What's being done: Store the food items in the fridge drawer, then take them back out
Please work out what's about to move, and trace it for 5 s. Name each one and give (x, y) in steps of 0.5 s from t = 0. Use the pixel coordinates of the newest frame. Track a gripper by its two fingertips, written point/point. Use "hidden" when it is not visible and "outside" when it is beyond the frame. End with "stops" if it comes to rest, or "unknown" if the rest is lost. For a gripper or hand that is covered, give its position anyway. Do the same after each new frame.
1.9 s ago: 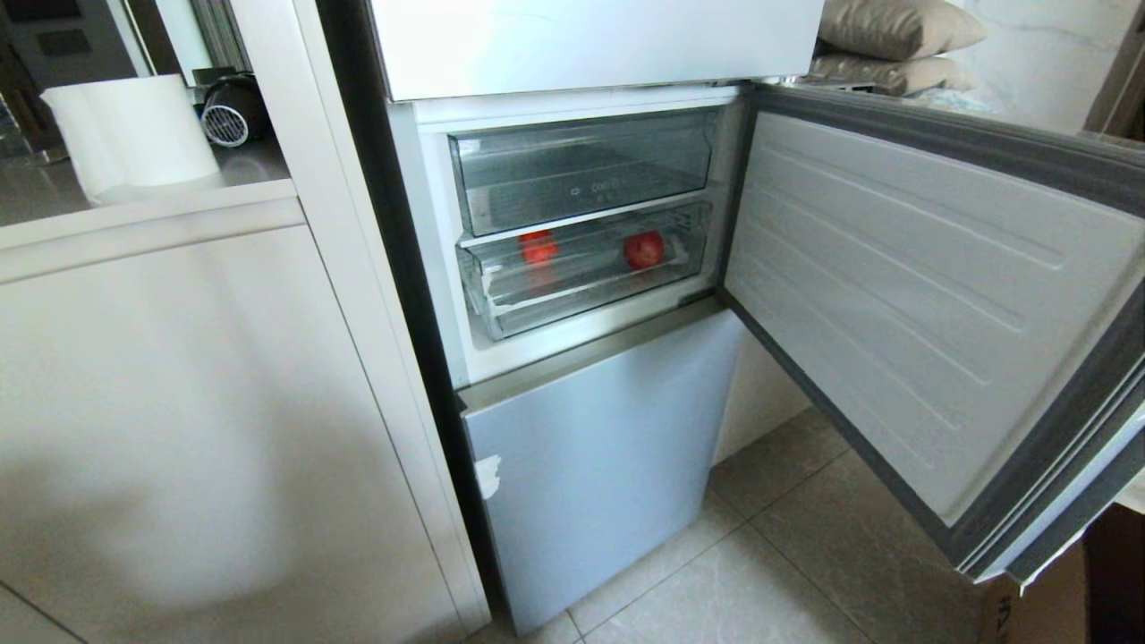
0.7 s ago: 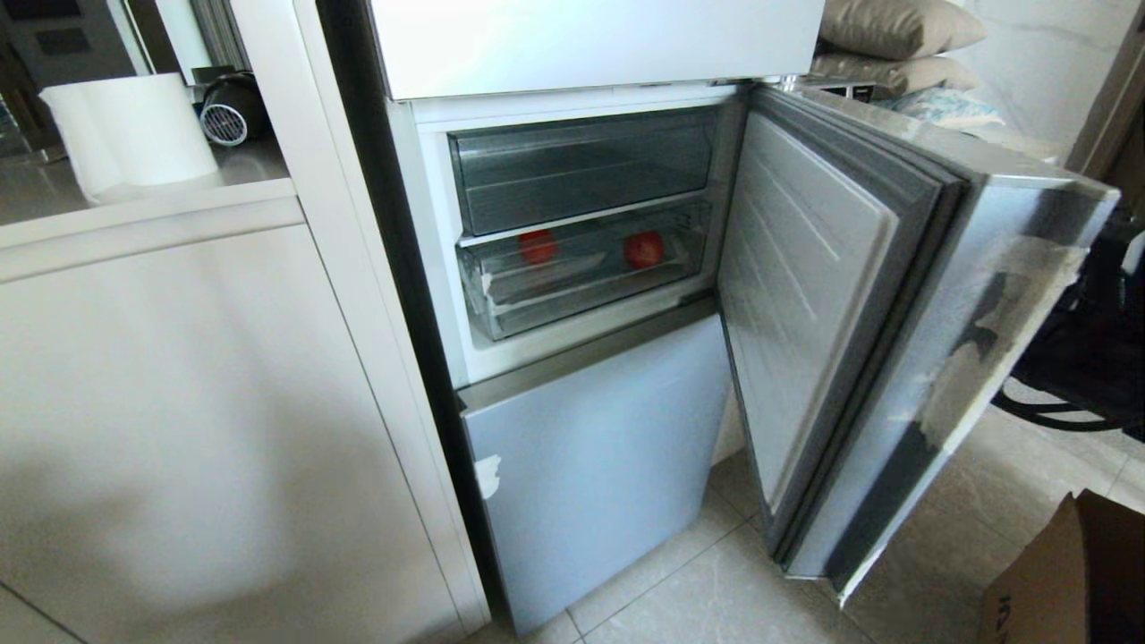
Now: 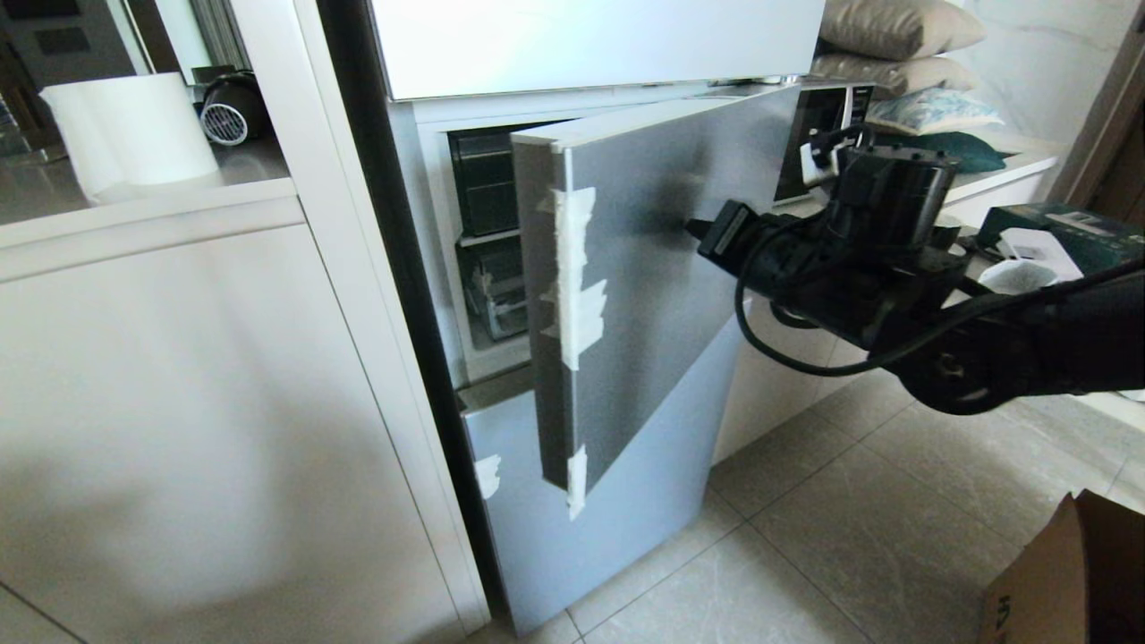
silver fridge door: (658, 283) (608, 246) stops
robot's left gripper: outside outside outside outside outside outside outside outside outside outside (214, 453)/(215, 451)
robot's right gripper: (691, 222)/(693, 223) (610, 213)/(611, 214) (624, 243)/(625, 244) (818, 325)/(820, 325) (1142, 573)/(1143, 572) outside outside stops

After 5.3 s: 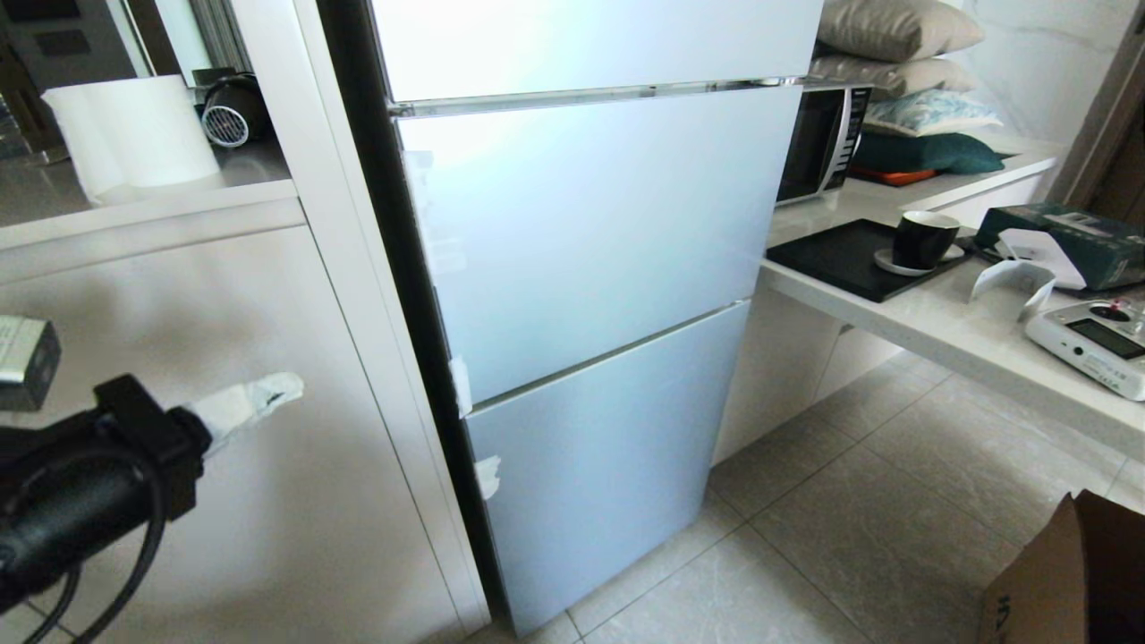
silver fridge door: (605, 243) (605, 243) (605, 243) (605, 243) (605, 243) (605, 243) (605, 243) (605, 243) (605, 243) (609, 246) (653, 258)
robot's left gripper: (279, 371)/(280, 369) (286, 328)/(287, 325) (302, 322)/(303, 320) (319, 292)/(320, 290) (353, 256)/(354, 254) (370, 208)/(372, 206) (394, 198)/(395, 196) (399, 201)/(400, 199) (413, 203)/(414, 201) (436, 211)/(437, 208) (442, 222)/(444, 220)

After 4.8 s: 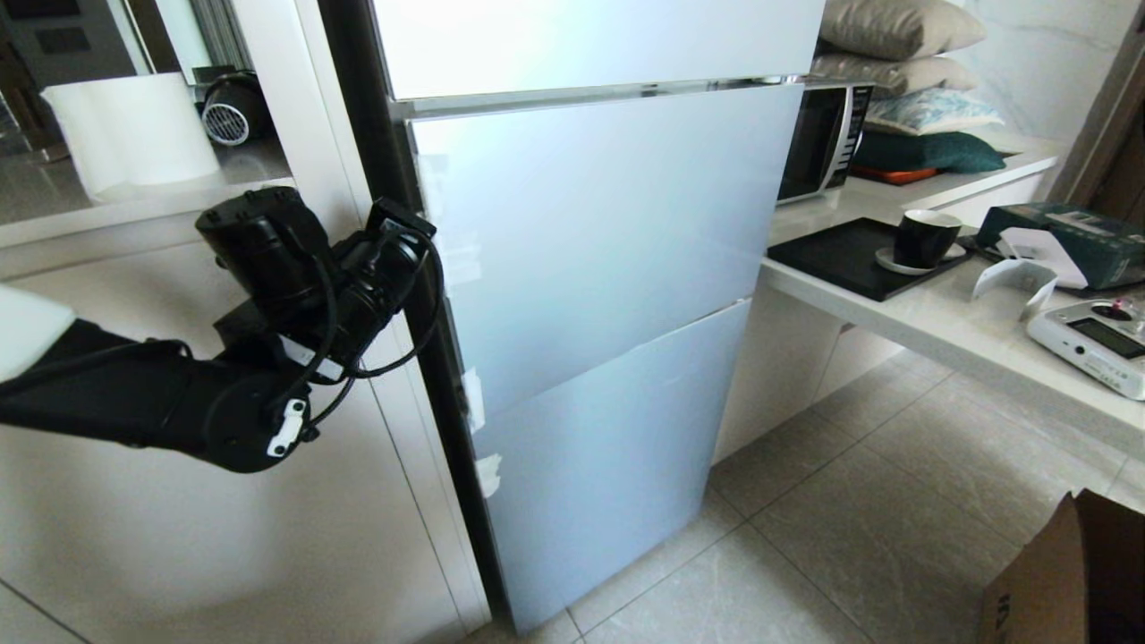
silver fridge door: (612, 249) (715, 272) (818, 296) (924, 310) (954, 287) (955, 281) (954, 289) (953, 297) (973, 303) (1050, 314) (1113, 343)
clear plastic drawer: hidden hidden hidden (585, 268) (585, 268) (585, 268) (585, 268) (585, 268) (610, 269) (702, 270) (884, 290)
orange fruit: hidden hidden hidden (538, 247) (538, 247) (538, 247) (538, 247) (538, 247) (561, 246) (645, 245) (803, 258)
red apple: hidden hidden hidden (644, 250) (644, 250) (644, 250) (644, 250) (644, 250) (668, 252) (756, 259) (939, 286)
robot's left gripper: (438, 215)/(439, 213) (464, 240)/(465, 237) (461, 285)/(462, 282) (296, 302)/(300, 302) outside outside outside outside stops

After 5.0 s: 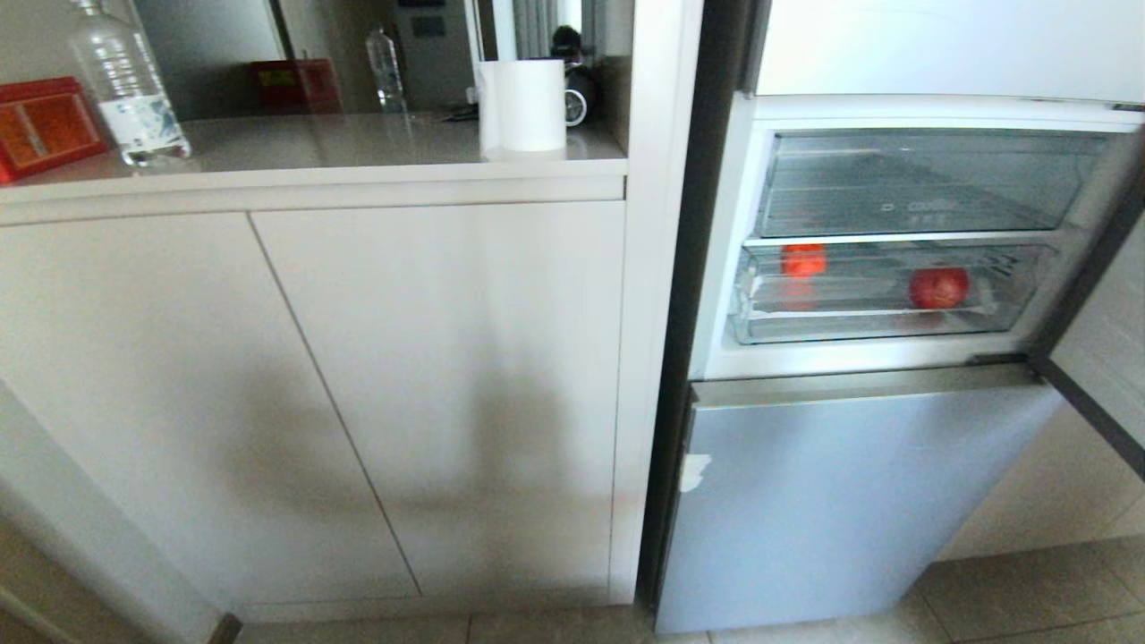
clear plastic drawer: (884, 290) (1004, 313) stops
orange fruit: (803, 258) (916, 276) stops
red apple: (939, 286) (1073, 321) (1085, 325) stops
robot's right gripper: outside outside outside outside (986, 381)/(1017, 384) (902, 327)/(964, 328) (897, 319)/(970, 325) (873, 314)/(945, 319) (865, 296)/(937, 303) (856, 292)/(927, 299) (851, 298)/(889, 301)

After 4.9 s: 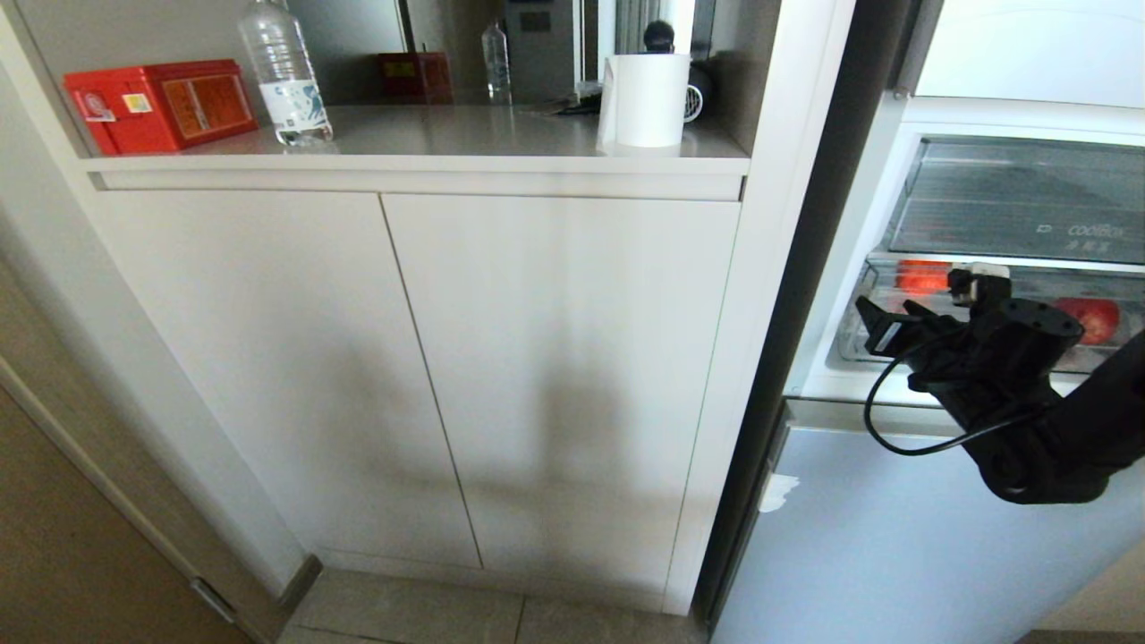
clear plastic drawer: (1011, 311) (1011, 312) (1022, 320) (1032, 328) stops
orange fruit: (923, 274) (924, 274) (932, 281) (946, 293) stops
red apple: (1084, 320) (1085, 321) (1102, 331) (1121, 346) stops
robot's right gripper: (853, 297)/(896, 302) (847, 299)/(850, 299) (861, 311)/(863, 311) (891, 332)/(893, 333) (890, 345)/(913, 348) (981, 339)/(1051, 352) (1040, 268)/(1131, 281) (1033, 287)/(1125, 299) outside outside outside

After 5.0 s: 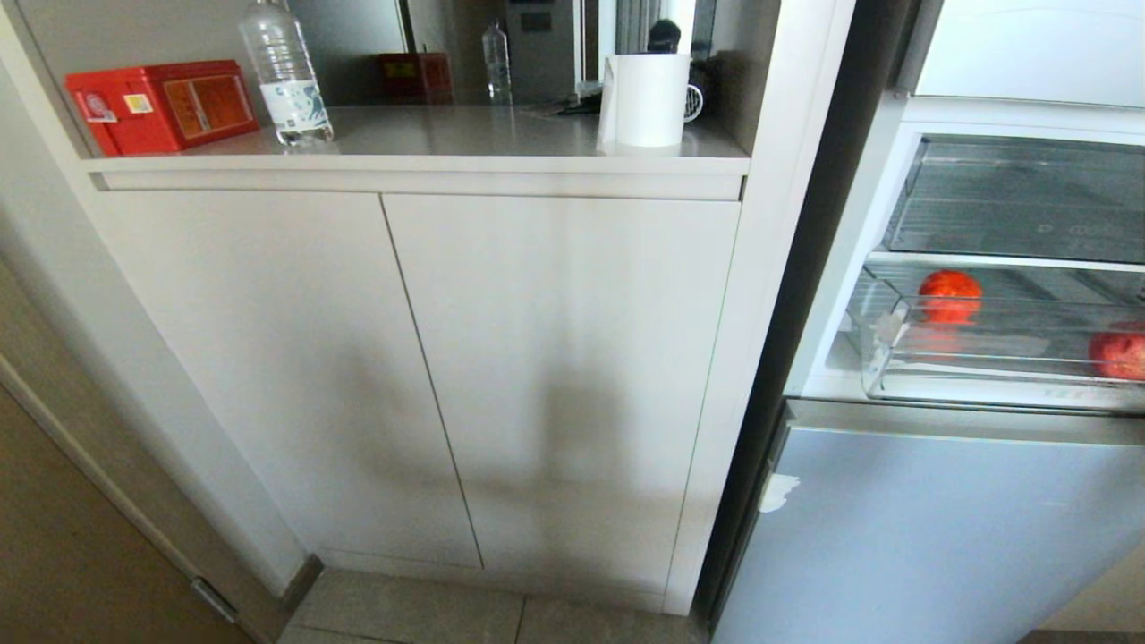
clear plastic drawer: (1036, 331) (1036, 331) (1036, 331) (1036, 331) (1036, 331) (1036, 331) (1037, 333) (1045, 343) (1063, 363) (1071, 373) (1082, 387)
orange fruit: (950, 297) (950, 297) (950, 297) (950, 297) (950, 297) (950, 297) (951, 298) (959, 307) (982, 326) (990, 334) (1002, 344)
robot's right gripper: outside outside outside outside (1095, 279)/outside (1057, 263)/outside (1035, 284)/(1129, 288) (1037, 306)/(1132, 309) (1091, 339)/outside (1125, 352)/outside outside

